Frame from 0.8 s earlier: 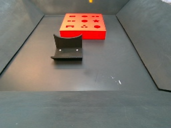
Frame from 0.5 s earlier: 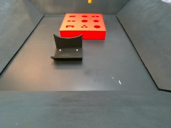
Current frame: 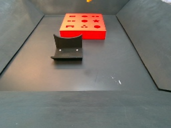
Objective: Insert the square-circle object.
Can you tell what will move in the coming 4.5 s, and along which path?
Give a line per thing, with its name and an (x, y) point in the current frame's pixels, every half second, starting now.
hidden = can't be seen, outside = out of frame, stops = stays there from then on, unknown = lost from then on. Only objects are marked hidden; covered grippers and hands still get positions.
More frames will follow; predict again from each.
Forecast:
yellow two-pronged square-circle peg: (89, 1) (88, 2) (88, 2) (90, 3) (91, 4) (93, 5) (95, 7) stops

